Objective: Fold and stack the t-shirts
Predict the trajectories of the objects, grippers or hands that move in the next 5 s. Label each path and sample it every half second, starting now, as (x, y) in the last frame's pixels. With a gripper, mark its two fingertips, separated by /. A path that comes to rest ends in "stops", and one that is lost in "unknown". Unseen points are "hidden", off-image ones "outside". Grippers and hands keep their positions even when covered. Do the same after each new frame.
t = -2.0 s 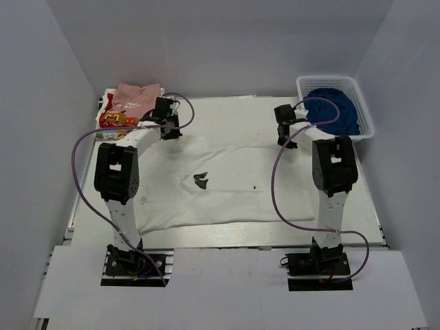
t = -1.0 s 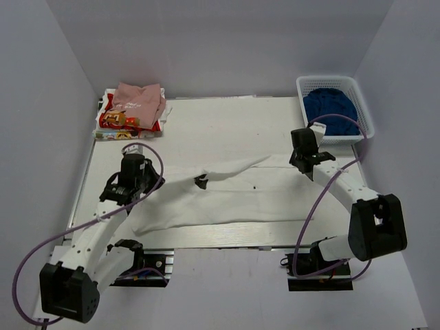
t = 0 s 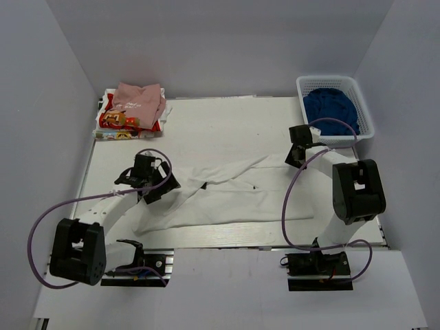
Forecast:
white t-shirt: (223, 195) (223, 195) (221, 196) (216, 198) (214, 199) (214, 199) (214, 199) (218, 192) (235, 178) (229, 167) (227, 164)
robot's left gripper: (161, 197)/(179, 186) (163, 192)/(181, 182) (162, 189)/(180, 178) (156, 191)/(174, 180) (178, 182)/(196, 176) (199, 199)/(217, 200) (176, 192)/(198, 187) (177, 181)/(196, 175) (225, 127)/(242, 125) (221, 119)/(238, 117) (215, 108)/(233, 107)
robot's right gripper: (292, 163)/(297, 165) (296, 161)/(296, 161) (314, 159)/(314, 159) (301, 187)/(321, 196) (273, 172)/(290, 178) (269, 176)/(285, 182) (269, 177)/(286, 183) (264, 178)/(281, 182) (243, 213)/(259, 209) (230, 233)/(244, 222) (237, 204)/(256, 198)

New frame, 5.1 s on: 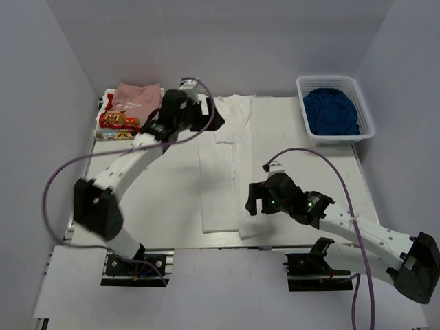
white t-shirt: (226, 164) (226, 164) (226, 164) (226, 157) (226, 147) (225, 144) (225, 141) (225, 140) (225, 140) (225, 142) (224, 153)
robot's left gripper: (203, 122)/(223, 122) (190, 220)/(208, 217) (203, 231)/(215, 229) (211, 231)/(211, 231) (217, 183)/(217, 183) (214, 152)/(214, 152) (200, 155)/(214, 149) (188, 162)/(207, 155) (192, 184)/(207, 180) (203, 180)/(203, 180) (201, 180)/(201, 180)
robot's right gripper: (246, 206)/(266, 202) (258, 221)/(270, 220) (248, 224)/(260, 224) (257, 227)/(257, 227) (248, 178)/(248, 178) (246, 150)/(246, 150) (240, 147)/(245, 148) (230, 150)/(248, 150) (243, 180)/(261, 182) (247, 177)/(247, 177) (251, 189)/(251, 189)

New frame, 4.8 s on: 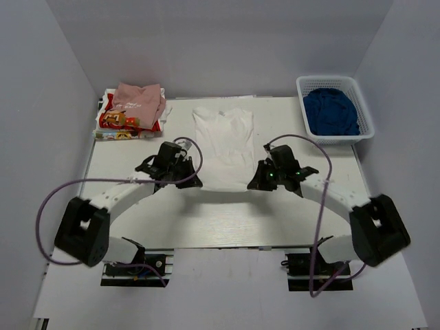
white t-shirt: (224, 150) (223, 161) (223, 160) (223, 156) (223, 155) (222, 154) (205, 131) (186, 110) (157, 114) (148, 105) (135, 98)
robot's left gripper: (201, 184)/(201, 184) (200, 166)/(200, 166) (198, 138)/(198, 138) (200, 131)/(200, 131) (185, 139)/(202, 133) (193, 151)/(209, 148) (206, 146)/(206, 146) (185, 95)/(186, 95) (152, 93)/(153, 93) (141, 88)/(141, 88) (124, 77)/(124, 77)
robot's right gripper: (249, 186)/(249, 186) (251, 175)/(251, 175) (249, 148)/(250, 148) (247, 135)/(248, 135) (239, 133)/(255, 138) (243, 140)/(260, 145) (256, 150)/(273, 155) (263, 152)/(281, 157) (262, 149)/(280, 154) (258, 149)/(276, 153) (257, 148)/(275, 153)

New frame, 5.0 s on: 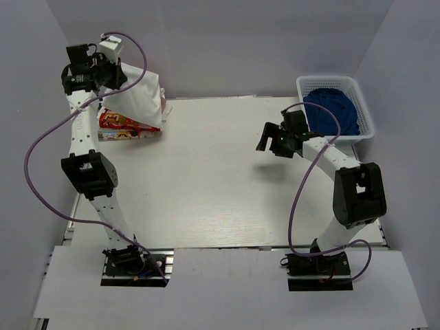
white t-shirt: (135, 98) (132, 105) (130, 109) (129, 110) (129, 110) (129, 110) (129, 110) (130, 108) (131, 107) stops
robot's left gripper: (125, 77)/(125, 77) (118, 90)/(118, 90) (90, 81)/(112, 85) (105, 82)/(125, 83) (133, 87)/(152, 87) (137, 97)/(152, 98) (146, 97)/(146, 97) (156, 98)/(156, 98) (156, 100)/(163, 104) (141, 83)/(161, 89) (127, 135)/(148, 124)
robot's right gripper: (257, 148)/(275, 153) (253, 140)/(271, 145) (252, 142)/(271, 146) (252, 144)/(270, 148) (252, 144)/(270, 148) (253, 150)/(272, 154) (254, 151)/(272, 155) (254, 152)/(272, 156) (254, 153)/(272, 156) (253, 153)/(272, 156) (259, 148)/(278, 151)

